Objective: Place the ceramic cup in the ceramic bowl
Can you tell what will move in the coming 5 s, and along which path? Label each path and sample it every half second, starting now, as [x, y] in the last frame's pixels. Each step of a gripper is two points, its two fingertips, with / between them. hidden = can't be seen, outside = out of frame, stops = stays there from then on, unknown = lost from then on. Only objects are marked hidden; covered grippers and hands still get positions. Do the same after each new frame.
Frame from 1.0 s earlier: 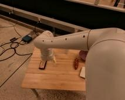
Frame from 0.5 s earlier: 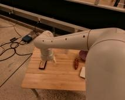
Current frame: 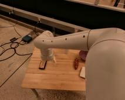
white cup: [67, 47] [67, 47] [67, 47] [67, 47] [67, 47] [67, 47] [67, 47] [67, 47] [67, 47] [67, 47] [69, 47]
robot's right gripper: [44, 65]/[56, 64] [44, 65]/[56, 64] [44, 65]/[56, 64] [44, 65]/[56, 63] [50, 59]/[61, 55] [55, 55]/[64, 49] [60, 51]/[67, 45] [61, 51]/[68, 45] [62, 52]/[68, 47] [64, 51]/[66, 50] [67, 50]/[67, 49]

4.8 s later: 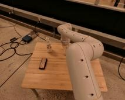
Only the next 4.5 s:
white cup: [68, 47] [72, 46] [78, 45] [83, 46] [85, 49] hidden hidden hidden hidden hidden
robot's right gripper: [65, 50]/[66, 50] [69, 48]/[69, 48] [74, 46]/[74, 46] [79, 47]/[80, 47] [81, 50]/[82, 50] [83, 51]/[84, 51] [81, 54]/[86, 52] [77, 55]/[88, 52] [77, 55]/[88, 51] [77, 52]/[89, 48]

